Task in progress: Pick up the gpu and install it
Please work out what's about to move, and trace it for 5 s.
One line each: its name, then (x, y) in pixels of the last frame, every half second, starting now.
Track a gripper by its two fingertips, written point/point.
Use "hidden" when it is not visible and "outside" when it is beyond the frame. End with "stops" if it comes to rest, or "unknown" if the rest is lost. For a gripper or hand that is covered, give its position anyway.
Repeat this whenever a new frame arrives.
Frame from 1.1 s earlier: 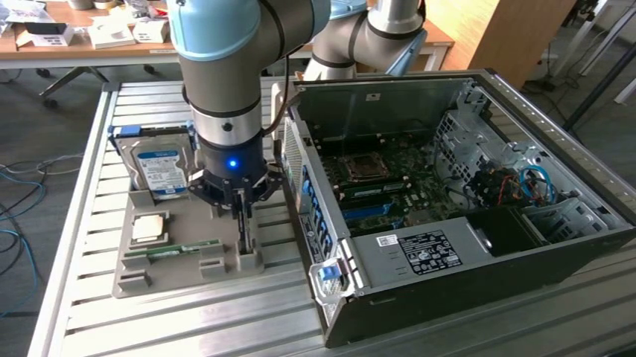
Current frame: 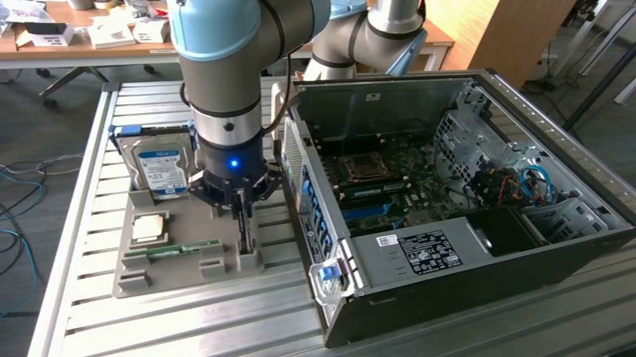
black graphics card: (242, 218) (242, 217) (242, 214) (241, 207) (240, 201) (239, 194) (238, 185) (237, 173) (236, 162) (235, 151) (234, 139)
black two-finger gripper: (237, 218)/(249, 216) (237, 217)/(249, 215) (236, 213)/(249, 211) (235, 206)/(248, 204) (234, 199)/(247, 197) (233, 192)/(246, 190) (232, 183)/(245, 181) (230, 171)/(244, 169) (229, 160)/(244, 158) (228, 149)/(243, 147) (227, 138)/(242, 136)

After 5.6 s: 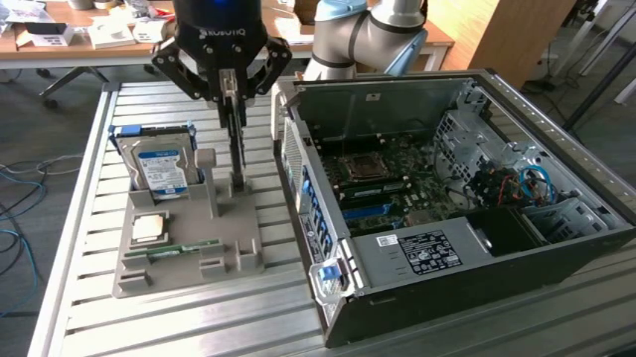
black graphics card: (234, 125) (233, 121) (233, 118) (232, 115) (232, 111) (232, 110) (233, 109) (236, 108) (243, 108) (250, 107) (260, 107)
black two-finger gripper: (226, 125)/(241, 123) (225, 122)/(241, 120) (225, 119)/(241, 117) (224, 115)/(241, 113) (224, 112)/(240, 110) (223, 111)/(240, 109) (224, 110)/(242, 108) (228, 110)/(244, 108) (235, 110)/(252, 108) (242, 109)/(259, 107) (252, 109)/(269, 107)

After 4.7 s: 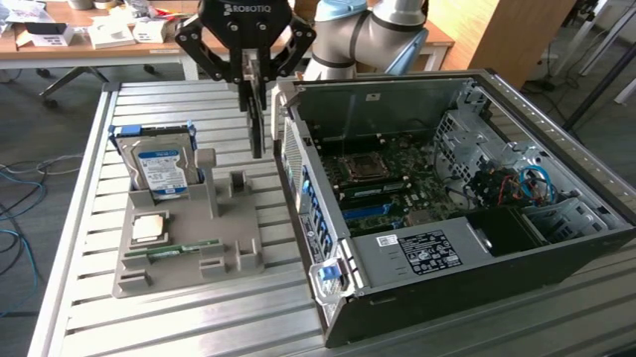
black graphics card: (253, 107) (265, 107) (277, 106) (290, 106) (305, 106) (321, 106) (336, 106) (351, 105) (363, 104) (375, 104) (389, 103)
black two-finger gripper: (245, 109)/(262, 107) (257, 109)/(274, 107) (268, 108)/(285, 106) (281, 108)/(298, 106) (296, 107)/(312, 105) (312, 105)/(328, 103) (326, 104)/(342, 103) (340, 103)/(357, 102) (353, 102)/(370, 101) (366, 102)/(382, 101) (379, 101)/(395, 100)

